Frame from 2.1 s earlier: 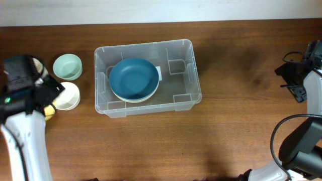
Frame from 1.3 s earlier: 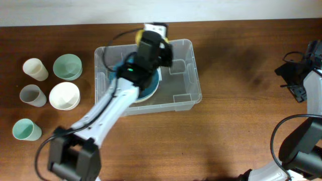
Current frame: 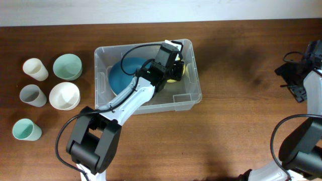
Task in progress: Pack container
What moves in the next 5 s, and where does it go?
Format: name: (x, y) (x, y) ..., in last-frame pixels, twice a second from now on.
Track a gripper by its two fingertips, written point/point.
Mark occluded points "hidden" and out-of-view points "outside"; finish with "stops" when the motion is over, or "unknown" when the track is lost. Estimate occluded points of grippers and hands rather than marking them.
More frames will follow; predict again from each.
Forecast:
white bowl: (64, 96) (64, 96) (64, 96) (66, 100) (67, 104) (67, 107) hidden (170, 59) (171, 67) stops
robot's left gripper: (172, 62)/(182, 65) (123, 48)/(149, 51) (60, 83)/(86, 74) (63, 103)/(86, 92) (79, 101)/(80, 100) (80, 80)/(80, 80) (141, 33)/(141, 33) (178, 60)/(178, 60) (179, 62)/(185, 65) (156, 46)/(178, 58) (59, 38)/(87, 34)

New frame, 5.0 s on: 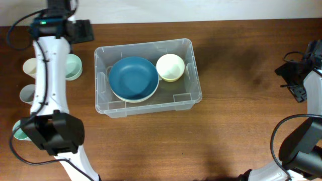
mint green bowl: (67, 67) (68, 67) (69, 68) (60, 43) (121, 29) (165, 58) (172, 66) stops
robot's left gripper: (59, 38)/(87, 34) (70, 63)/(93, 58) (83, 67)/(87, 66) (76, 51)/(76, 51) (136, 27)/(136, 27) (177, 61)/(177, 61) (177, 58)/(186, 62) (125, 42)/(149, 49) (27, 72)/(52, 59) (39, 99)/(60, 85) (35, 97)/(56, 86)

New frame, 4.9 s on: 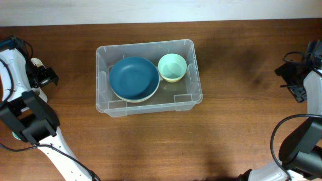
grey cup: (33, 96) (37, 96) (54, 90) hidden hidden (166, 75) (166, 79) (167, 84) stops
robot's left gripper: (35, 98)/(57, 85) (45, 94)/(50, 92) (62, 85)/(63, 85) (97, 26)/(98, 26) (171, 60)/(171, 60) (173, 75)/(174, 75) (175, 81)/(175, 81) (178, 91)/(179, 91) (173, 88)/(174, 88) (169, 82)/(179, 86) (157, 69)/(171, 73)

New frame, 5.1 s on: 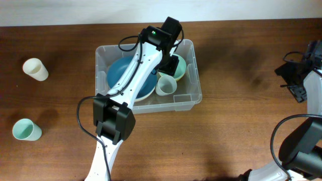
grey cup: (166, 85) (162, 92) stops
robot's left gripper: (157, 67)/(172, 72) (147, 58)/(164, 62) (41, 52)/(68, 42) (18, 61)/(42, 48) (33, 68)/(55, 58) (44, 72)/(56, 67) (41, 61)/(44, 59) (37, 63)/(43, 60) (42, 69)/(49, 66) (46, 68)/(46, 68) (59, 28)/(59, 28)

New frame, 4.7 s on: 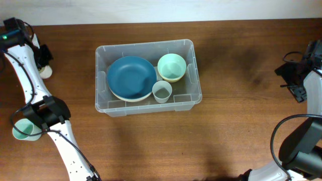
cream cup: (40, 68) hidden (145, 42) (153, 71) (159, 81) (157, 85) (162, 89) stops
robot's left gripper: (49, 63)/(49, 63) (100, 25)/(100, 25) (157, 46)/(157, 46) (163, 69)/(163, 69) (173, 81)/(173, 81) (166, 85)/(167, 85) (162, 79)/(172, 83) (91, 64)/(111, 61) (37, 96)/(57, 83) (23, 114)/(38, 96) (28, 126)/(40, 109)

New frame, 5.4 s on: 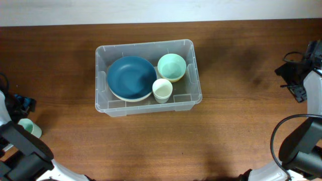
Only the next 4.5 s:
mint green cup: (27, 130) (29, 131) (30, 108) (50, 71) (138, 58) (153, 77) (157, 82) (158, 84) (163, 86) (165, 88)
robot's left gripper: (23, 129)/(33, 113) (34, 130)/(39, 121) (36, 125)/(37, 125) (53, 54)/(54, 54) (151, 62)/(151, 62) (160, 80)/(160, 80) (167, 87)/(167, 87) (166, 87)/(166, 87) (158, 84)/(169, 91) (158, 83)/(169, 92)

